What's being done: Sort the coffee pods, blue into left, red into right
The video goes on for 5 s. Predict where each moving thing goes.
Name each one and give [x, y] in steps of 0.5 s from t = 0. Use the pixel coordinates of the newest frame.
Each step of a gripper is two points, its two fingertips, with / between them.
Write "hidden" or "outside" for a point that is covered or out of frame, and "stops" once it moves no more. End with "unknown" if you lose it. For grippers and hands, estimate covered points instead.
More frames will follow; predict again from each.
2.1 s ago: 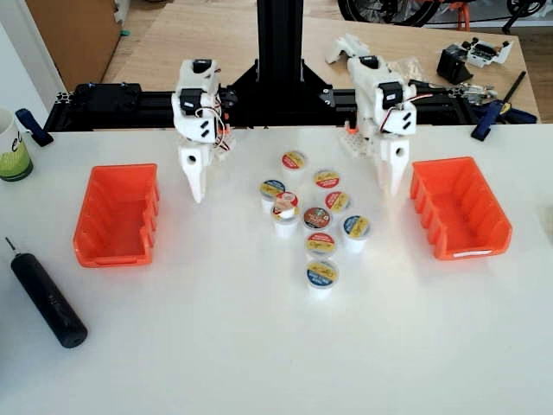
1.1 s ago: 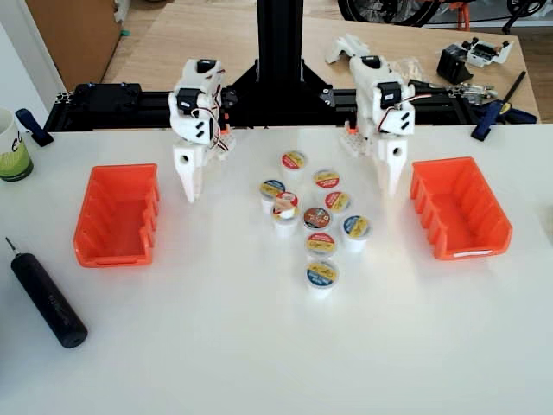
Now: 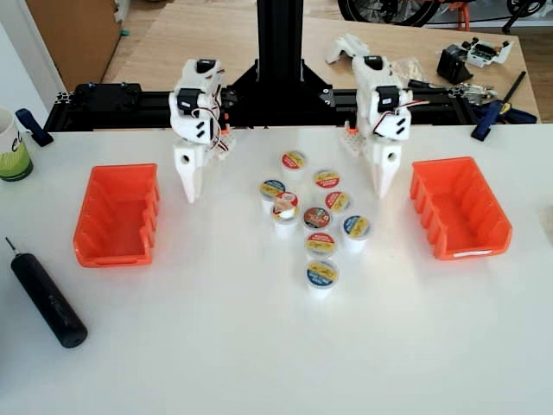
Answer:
left gripper: [191, 203]/[196, 198] [200, 200]/[213, 191] [214, 193]/[238, 184] [222, 196]/[253, 187] [226, 199]/[258, 191] [225, 189]/[251, 179] [223, 176]/[242, 163] [224, 179]/[241, 166] [220, 175]/[240, 151] [227, 168]/[241, 144] [241, 168]/[253, 145]
right gripper: [381, 199]/[378, 194] [378, 196]/[372, 192] [375, 193]/[366, 191] [376, 205]/[356, 202] [377, 210]/[351, 207] [369, 202]/[347, 196] [366, 189]/[349, 178] [379, 184]/[365, 172] [362, 179]/[330, 156] [353, 186]/[327, 158] [346, 194]/[319, 169]

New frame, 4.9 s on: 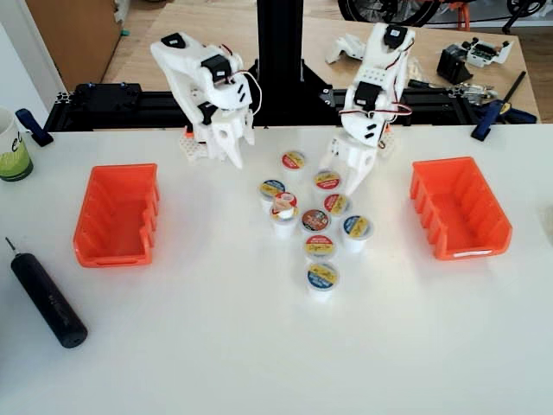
red and yellow coffee pod: [327, 185] [326, 183] [322, 186] [318, 187] [318, 187] [318, 187] [309, 198] [306, 200] stops
red and yellow coffee pod: [336, 208] [335, 209] [336, 209] [337, 210] [337, 212] [337, 212] [337, 212] [340, 216] [343, 216] stops
blue and yellow coffee pod: [356, 233] [356, 233] [356, 233] [357, 234] [359, 235] [359, 235] [359, 235] [362, 239] [365, 239] stops
right gripper: [347, 195]/[321, 169] [339, 192]/[314, 169] [337, 191]/[313, 169] [334, 193]/[308, 170] [326, 196]/[301, 176] [329, 194]/[302, 175] [330, 194]/[305, 178] [322, 205]/[289, 180] [321, 208]/[289, 186] [322, 209]/[291, 188] [322, 212]/[293, 189]

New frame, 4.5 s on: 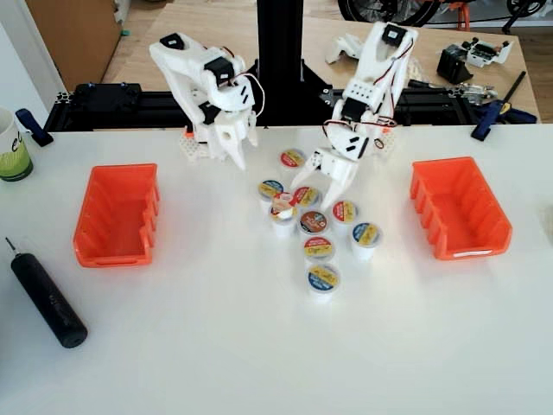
red and yellow coffee pod: [306, 200] [305, 203] [305, 206] [305, 206] [305, 206] [304, 206] [304, 207] [302, 211] [353, 192] [413, 183] [460, 182]
brown-lidded coffee pod: [313, 227] [313, 229] [313, 232] [305, 238] [305, 238] [305, 238] [305, 239] [306, 242] [320, 239] stops
red and yellow coffee pod: [318, 252] [319, 254] [320, 257] [318, 263] [318, 263] [318, 263] [319, 264] [320, 268] stops
blue and yellow coffee pod: [322, 283] [323, 286] [324, 289] [326, 294] [326, 294] [326, 294] [327, 296] [328, 300] stops
white coffee pod with yellow label: [283, 220] [281, 222] [279, 223] [279, 223] [279, 223] [278, 224] [275, 225] [271, 228] stops
small creamer cup: [283, 205] [282, 206] [280, 207] [280, 207] [280, 207] [279, 207] [276, 209] [270, 212] stops
right gripper: [322, 209]/[291, 188] [322, 212]/[293, 189] [321, 214]/[296, 191] [314, 220]/[282, 194] [314, 220]/[283, 194] [314, 220]/[285, 195] [314, 221]/[287, 198] [314, 223]/[287, 201] [364, 204]/[334, 199] [431, 188]/[399, 196] [477, 171]/[440, 188]

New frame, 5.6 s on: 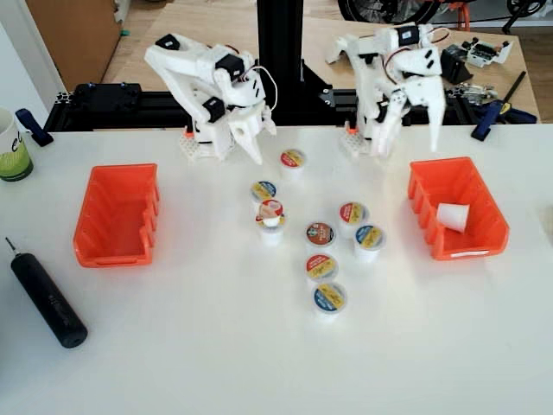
red and yellow coffee pod: [292, 164] [292, 164] [290, 163] [290, 163] [290, 163] [289, 163] [289, 163] [289, 162] [288, 162] [287, 165] [316, 168]
left gripper: [260, 163]/[275, 134] [293, 131]/[314, 101] [300, 131]/[326, 101] [303, 131]/[331, 100] [305, 131]/[333, 100] [304, 132]/[333, 100] [303, 133]/[332, 101] [302, 133]/[332, 102] [302, 133]/[332, 102] [302, 134]/[331, 103] [299, 137]/[328, 107]
right gripper: [434, 151]/[381, 150] [339, 183]/[308, 160] [323, 172]/[306, 146] [309, 167]/[297, 136] [296, 167]/[283, 134] [296, 170]/[281, 139] [293, 176]/[279, 145] [291, 174]/[280, 146] [289, 173]/[279, 148] [293, 175]/[280, 150] [332, 173]/[308, 152]

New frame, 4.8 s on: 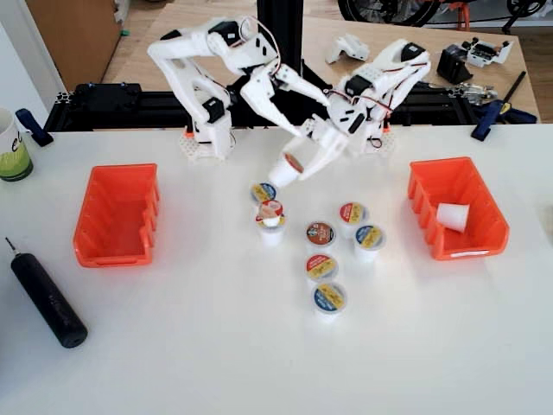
red and yellow coffee pod: [286, 170] [360, 164] [417, 185] [441, 192] stops
left gripper: [301, 136]/[329, 105] [296, 138]/[327, 110] [299, 144]/[331, 115] [287, 158]/[320, 131] [265, 178]/[299, 155] [243, 193]/[282, 171] [247, 195]/[285, 172] [248, 197]/[282, 175] [244, 199]/[274, 181] [246, 198]/[277, 178] [246, 194]/[279, 172]
right gripper: [301, 179]/[283, 152] [378, 163]/[344, 151] [454, 152]/[407, 156] [456, 156]/[406, 159] [407, 172]/[361, 162] [375, 182]/[330, 164] [371, 184]/[327, 165] [368, 189]/[325, 169] [365, 194]/[324, 174] stops

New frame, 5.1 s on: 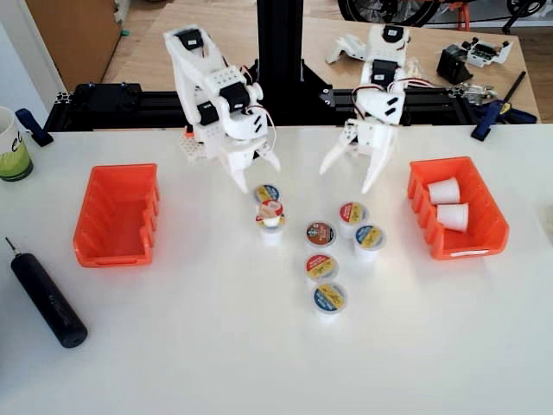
blue and yellow coffee pod: [267, 200] [266, 200] [265, 200] [264, 200] [260, 192] [239, 183] [169, 181] [128, 206] [125, 219] stops
left gripper: [246, 193]/[279, 170] [249, 200]/[279, 178] [251, 208]/[280, 185] [254, 215]/[280, 192] [251, 207]/[276, 184] [225, 192]/[260, 176] [153, 188]/[192, 177] [103, 181]/[152, 169] [158, 174]/[200, 156] [194, 176]/[238, 154] [194, 177]/[237, 155]
right gripper: [363, 193]/[321, 173] [363, 193]/[321, 174] [362, 193]/[321, 175] [362, 193]/[321, 176] [362, 194]/[322, 177] [360, 198]/[321, 180] [353, 197]/[315, 179] [343, 199]/[304, 180] [312, 207]/[275, 182] [286, 217]/[253, 189] [282, 225]/[252, 204]

